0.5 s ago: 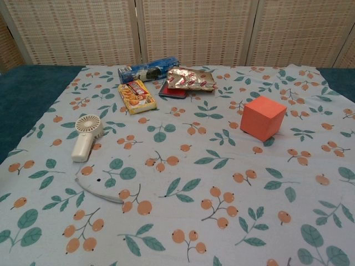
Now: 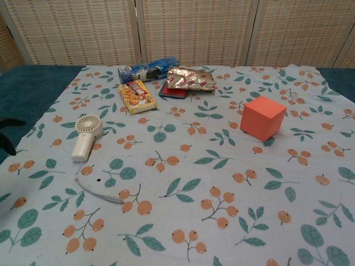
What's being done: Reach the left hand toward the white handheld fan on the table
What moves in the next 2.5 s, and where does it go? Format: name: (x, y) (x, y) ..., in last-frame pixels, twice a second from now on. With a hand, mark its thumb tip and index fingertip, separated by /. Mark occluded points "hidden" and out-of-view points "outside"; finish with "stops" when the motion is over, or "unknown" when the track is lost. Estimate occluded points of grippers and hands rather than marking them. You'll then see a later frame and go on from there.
left robot hand: (14, 154)/(26, 123) (38, 158)/(71, 129) (47, 160)/(84, 134) (48, 158)/(84, 133) (48, 162)/(84, 135) (44, 149)/(83, 122)

